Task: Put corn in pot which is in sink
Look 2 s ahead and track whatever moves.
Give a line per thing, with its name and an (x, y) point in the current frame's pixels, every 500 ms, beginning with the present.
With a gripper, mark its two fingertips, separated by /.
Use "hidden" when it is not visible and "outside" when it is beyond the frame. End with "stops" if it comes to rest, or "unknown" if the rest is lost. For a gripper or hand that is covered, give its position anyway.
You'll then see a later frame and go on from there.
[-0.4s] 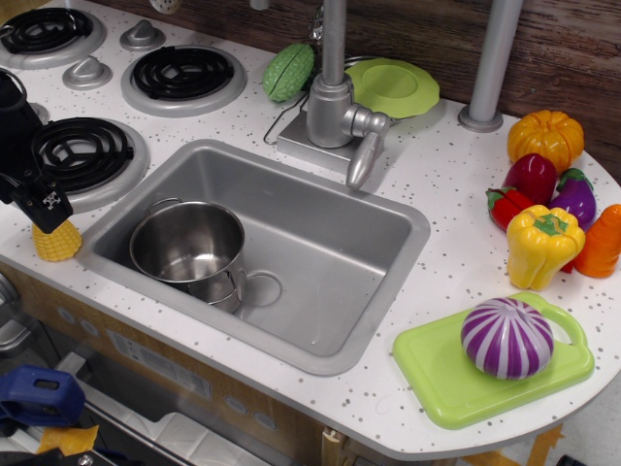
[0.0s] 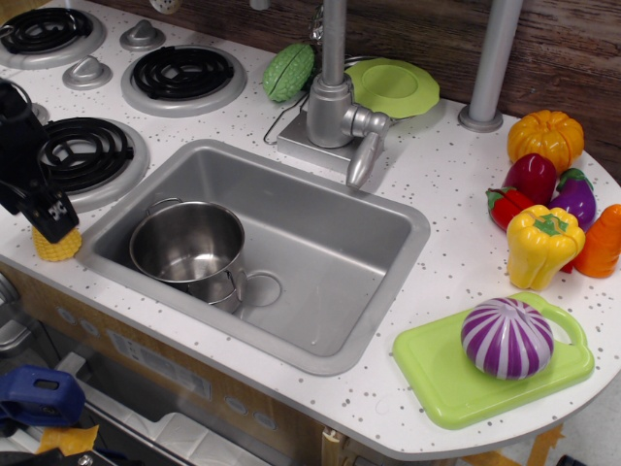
yellow toy corn: (55, 235) (55, 235) (54, 235) (59, 228) (81, 207)
black robot gripper: (64, 237)/(17, 211) (65, 249)/(25, 226) (66, 253)/(32, 233) (70, 244)/(42, 229) (93, 223)/(64, 208)

